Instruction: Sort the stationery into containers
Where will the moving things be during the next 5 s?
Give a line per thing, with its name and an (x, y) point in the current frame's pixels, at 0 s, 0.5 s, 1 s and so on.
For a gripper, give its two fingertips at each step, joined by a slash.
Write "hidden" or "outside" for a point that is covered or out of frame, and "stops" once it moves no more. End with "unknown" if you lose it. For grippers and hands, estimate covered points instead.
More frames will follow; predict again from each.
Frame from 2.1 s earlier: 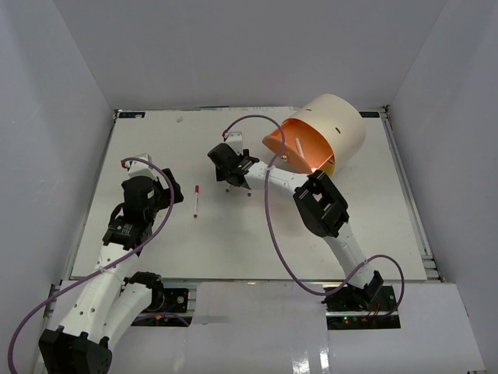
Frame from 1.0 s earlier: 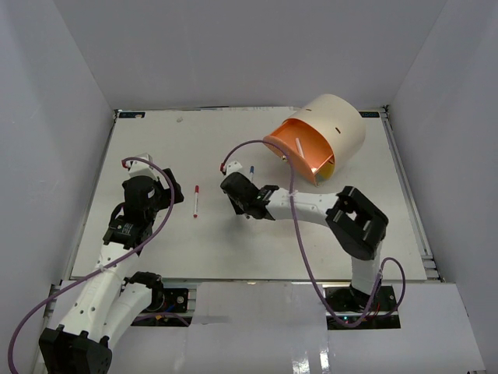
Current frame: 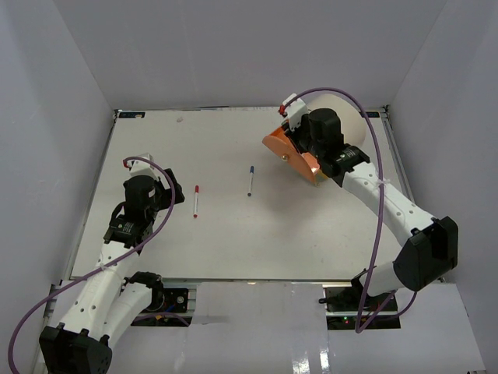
blue-capped marker: (251, 181) (251, 181) (251, 181) (251, 181) (251, 181) (246, 187) (243, 184) (266, 134) hidden hidden hidden
robot's left gripper: (154, 192)/(179, 186) (155, 193)/(180, 186) (155, 193)/(180, 186) (155, 192)/(180, 186) (155, 192)/(179, 186) (155, 192)/(180, 186) (155, 192)/(179, 186) (155, 192)/(180, 186) (156, 193)/(181, 187) (168, 199)/(191, 194) (187, 197)/(208, 194)
robot's right gripper: (291, 134)/(298, 128) (274, 134)/(298, 116) (216, 152)/(240, 138) (230, 175)/(252, 168) (235, 176)/(256, 174) (237, 180)/(246, 179) (231, 196)/(233, 195) (282, 122)/(285, 120) (287, 134)/(301, 124) (292, 141)/(318, 127) (312, 171)/(340, 162)

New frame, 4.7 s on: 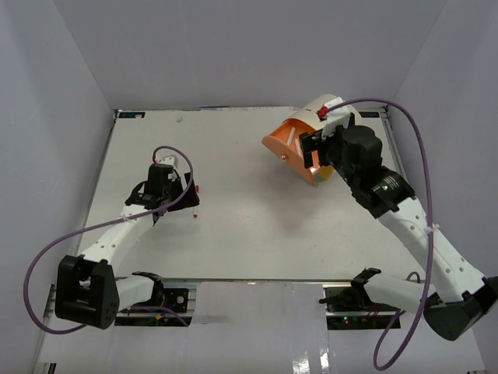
red-capped marker: (196, 201) (196, 201) (199, 201) (212, 188) (270, 127) (299, 130) (307, 142) (309, 145) (309, 145) (309, 145) (314, 141)
robot's left gripper: (175, 204)/(198, 199) (187, 202)/(206, 199) (191, 205)/(198, 204) (211, 196)/(211, 196) (275, 130)/(275, 130) (304, 137)/(306, 136) (304, 135)/(310, 131) (298, 133)/(311, 127) (252, 138)/(275, 139) (255, 157)/(276, 165) (269, 147)/(289, 157)
robot's right gripper: (302, 144)/(331, 132) (314, 177)/(342, 168) (317, 188)/(344, 180) (321, 190)/(348, 183) (333, 188)/(361, 183) (342, 190)/(371, 186) (343, 192)/(372, 189) (340, 184)/(370, 181) (327, 130)/(359, 125) (346, 93)/(371, 94) (332, 102)/(352, 102)

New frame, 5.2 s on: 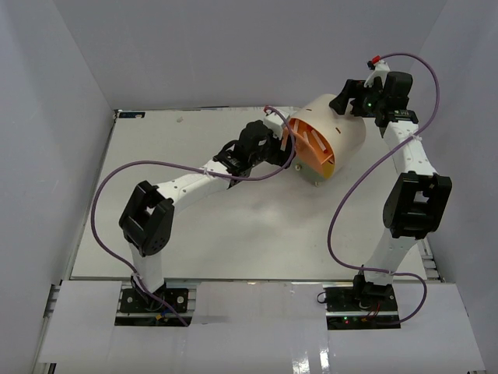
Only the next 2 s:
robot's left gripper: (275, 143)/(295, 153) (289, 133)/(308, 142) (279, 126)/(302, 135) (185, 138)/(214, 142) (154, 189)/(182, 188)
robot's right gripper: (331, 103)/(350, 102) (331, 103)/(350, 102) (353, 91)/(380, 89) (382, 145)/(419, 145) (372, 183)/(407, 181)

